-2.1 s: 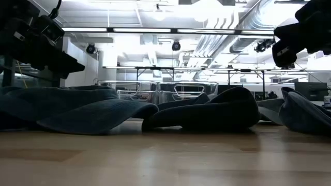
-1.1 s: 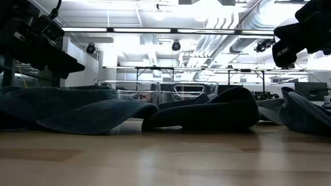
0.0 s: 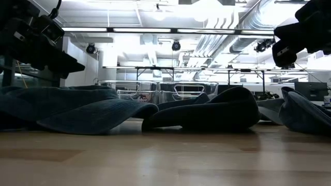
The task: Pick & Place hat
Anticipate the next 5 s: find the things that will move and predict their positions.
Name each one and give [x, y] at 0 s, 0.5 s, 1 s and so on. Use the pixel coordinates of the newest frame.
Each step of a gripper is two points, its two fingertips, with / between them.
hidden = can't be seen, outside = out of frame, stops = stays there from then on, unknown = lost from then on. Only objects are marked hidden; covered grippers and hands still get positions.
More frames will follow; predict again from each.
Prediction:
robot's right gripper: [278, 31]/[277, 32] [278, 31]/[277, 32] [278, 27]/[277, 28] [277, 19]/[276, 20] [273, 11]/[272, 11] [262, 25]/[262, 26] [258, 33]/[258, 33] [265, 27]/[265, 28] [263, 33]/[265, 33] [274, 41]/[275, 40] [286, 62]/[283, 62]

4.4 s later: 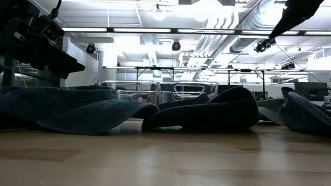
grey baseball cap: [277, 111] [277, 111] [277, 111] [277, 111] [277, 111] [277, 111] [277, 109] [278, 103] [279, 97] [281, 92] [282, 88]
robot's right gripper: [272, 39]/[272, 38] [285, 57]/[283, 58] [280, 83]/[276, 83] [281, 94]/[275, 95] [281, 104]/[274, 105] [277, 104]/[274, 105] [280, 104]/[279, 104] [287, 104]/[287, 104] [280, 90]/[280, 90] [283, 79]/[283, 79] [289, 71]/[289, 71]

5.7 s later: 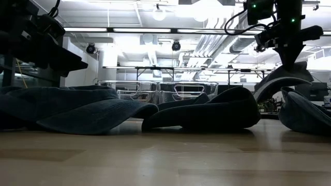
grey baseball cap: [283, 83] [260, 66] [236, 53] [207, 55] [190, 66] [184, 84] [184, 94] [184, 96] stops
robot's left gripper: [87, 67]/[81, 61] [93, 54]/[89, 48] [94, 53]/[91, 48] [94, 53]/[91, 48] [93, 58]/[90, 53] [93, 58]/[90, 53] [93, 59]/[90, 54] [92, 60]/[89, 56] [93, 59]/[89, 55] [94, 57]/[94, 53] [78, 56]/[82, 52]
robot's right gripper: [289, 70]/[289, 70] [276, 57]/[276, 57] [246, 42]/[246, 42] [214, 43]/[214, 43] [196, 53]/[196, 53] [192, 70]/[192, 70] [192, 78]/[192, 78] [192, 81]/[193, 80] [199, 78]/[200, 72] [218, 53]/[221, 50] [234, 54]/[236, 53]

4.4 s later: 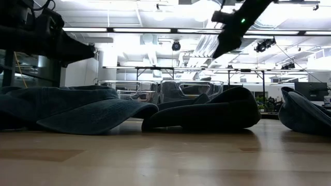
robot's left gripper: [94, 55]/[93, 51] [83, 55]/[87, 51] [66, 61]/[72, 58] [78, 70]/[83, 66] [72, 91]/[78, 85] [83, 95]/[86, 91] [89, 96]/[91, 94] [88, 97]/[95, 93] [86, 102]/[94, 100] [82, 105]/[86, 104] [78, 104]/[79, 104]
robot's right gripper: [214, 58]/[217, 54] [232, 53]/[234, 51] [238, 57]/[239, 55] [236, 56]/[237, 54] [237, 56]/[237, 54] [239, 57]/[238, 55] stops

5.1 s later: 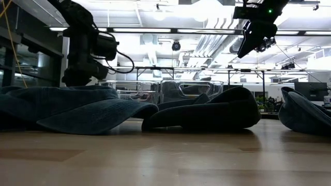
grey baseball cap: hidden [78, 82] [90, 46] [127, 28] [141, 21] [155, 13] [168, 11] [169, 14] [173, 11] [174, 11] [178, 20]
robot's left gripper: [76, 103]/[76, 103] [85, 68]/[85, 68] [98, 28]/[99, 28] [129, 0]/outside outside outside outside outside outside outside outside
robot's right gripper: [240, 58]/[239, 55] [240, 57]/[239, 55] [239, 57]/[238, 55] [223, 44]/[221, 44] [207, 20]/[204, 22] [206, 1]/[202, 6] outside/[202, 2] [203, 4]/[195, 12] outside/[195, 3] outside outside

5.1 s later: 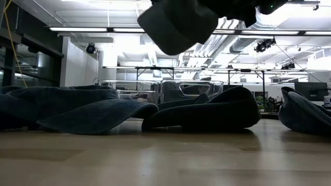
grey baseball cap: [178, 22] [184, 34] [190, 45] [194, 56] [189, 65] [185, 74] [185, 81] [185, 86] [186, 89] stops
robot's left gripper: outside outside [147, 10]/outside [147, 8]/outside [144, 10]/outside [148, 7]/outside [148, 7]/outside [147, 11]/outside [147, 14]/outside [143, 22]/[139, 9] [135, 28]/[131, 15]
robot's right gripper: outside [194, 14]/[194, 14] [195, 21]/[195, 21] [189, 35]/[189, 35] [186, 50]/[186, 50] [185, 62]/[185, 62] [180, 73]/[180, 73] [181, 75]/[180, 74] [185, 72]/[183, 69] [189, 45]/[188, 44] [207, 28]/[204, 31]

